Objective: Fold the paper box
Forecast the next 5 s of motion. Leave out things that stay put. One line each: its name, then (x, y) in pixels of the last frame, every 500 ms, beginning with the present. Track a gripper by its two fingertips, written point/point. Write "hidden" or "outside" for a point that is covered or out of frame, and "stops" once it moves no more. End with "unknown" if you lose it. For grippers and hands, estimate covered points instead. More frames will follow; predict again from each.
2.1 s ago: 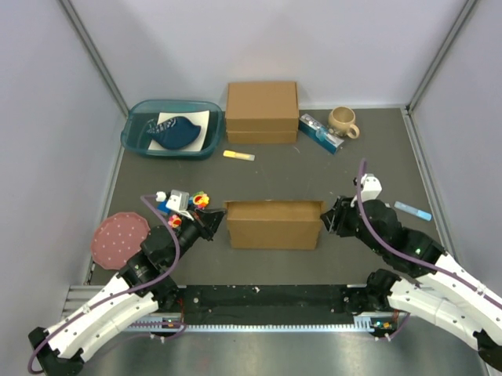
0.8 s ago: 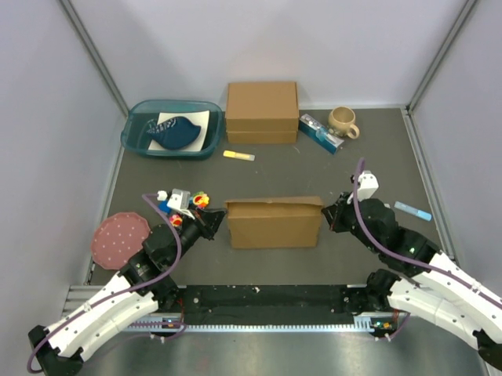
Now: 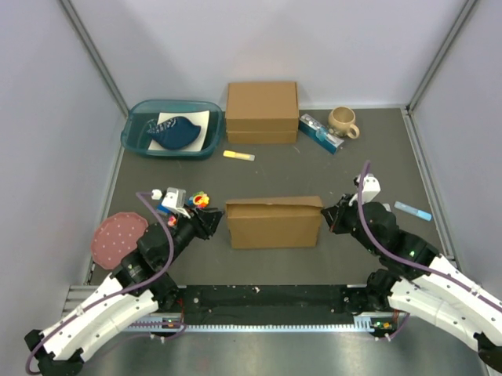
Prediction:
brown cardboard box: (274, 222) (274, 222) (274, 221) (274, 221) (274, 221) (275, 222) (272, 227) (271, 229) (270, 230) (265, 231) (261, 233)
robot's left gripper: (217, 209)/(223, 210) (220, 205)/(226, 207) (226, 203)/(226, 204) (226, 205)/(226, 205) (227, 207)/(227, 207) (227, 208)/(227, 208) (224, 209)/(224, 209) (222, 210)/(225, 211) (215, 213)/(221, 214) (204, 211)/(211, 211) (202, 211)/(214, 212)
robot's right gripper: (322, 210)/(322, 210) (322, 210)/(322, 210) (322, 210)/(322, 210) (322, 210)/(322, 210) (322, 210)/(322, 210) (324, 216)/(326, 216) (334, 201)/(336, 201) (306, 214)/(306, 214) (304, 214)/(304, 214) (307, 214)/(307, 214) (306, 208)/(314, 207)

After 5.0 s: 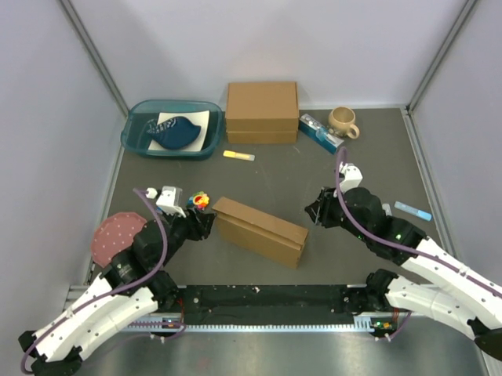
robot's left gripper: (203, 211)/(215, 213) (192, 210)/(204, 211) (190, 212)/(200, 209) (209, 219)/(216, 217) (209, 221)/(216, 220) (196, 194)/(203, 193) (235, 201)/(235, 201) (233, 206)/(233, 206) stops
robot's right gripper: (306, 207)/(314, 206) (316, 208)/(324, 207) (321, 235)/(321, 235) (307, 235)/(307, 235) (314, 225)/(316, 225) (327, 214)/(329, 214) (325, 218)/(327, 218) (323, 210)/(323, 210) (287, 228)/(287, 228) (287, 234)/(287, 234) (284, 247)/(284, 247)

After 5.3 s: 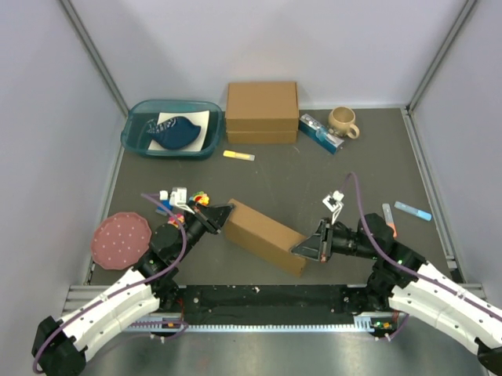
brown cardboard box: (266, 238) (257, 248) (253, 248) (254, 248) (253, 248) (253, 248) (253, 248) (253, 248) (257, 239) (268, 182) (271, 175)
robot's left gripper: (233, 205)/(233, 205) (224, 197)/(233, 197) (209, 196)/(220, 195) (202, 201)/(223, 199) (186, 201)/(204, 199) (183, 209)/(202, 205) (178, 210)/(197, 205) stops
robot's right gripper: (290, 249)/(290, 249) (301, 229)/(312, 225) (301, 243)/(314, 240) (298, 244)/(310, 241) (296, 239)/(315, 230) (257, 240)/(278, 218) (244, 235)/(265, 212) (238, 250)/(255, 228) (246, 245)/(255, 227) (259, 183)/(263, 163) (270, 188)/(268, 172)

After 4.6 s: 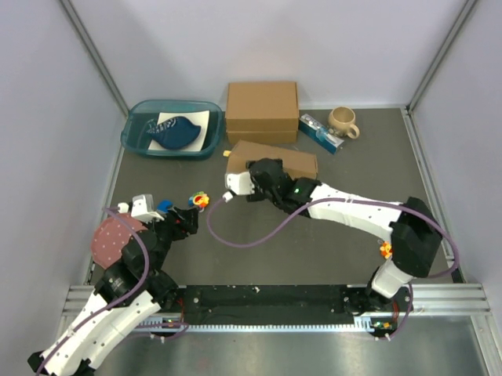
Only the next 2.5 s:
brown cardboard box: (271, 166) (271, 179) (268, 199) stops
robot's left gripper: (178, 211)/(196, 207) (180, 213)/(199, 209) (185, 212)/(204, 209) (199, 206)/(218, 201) (214, 200)/(229, 192) (227, 201)/(239, 194)
robot's right gripper: (267, 180)/(267, 162) (268, 192)/(268, 167) (270, 195)/(285, 167) (300, 202)/(325, 201) (300, 199)/(318, 209) (291, 186)/(309, 194)

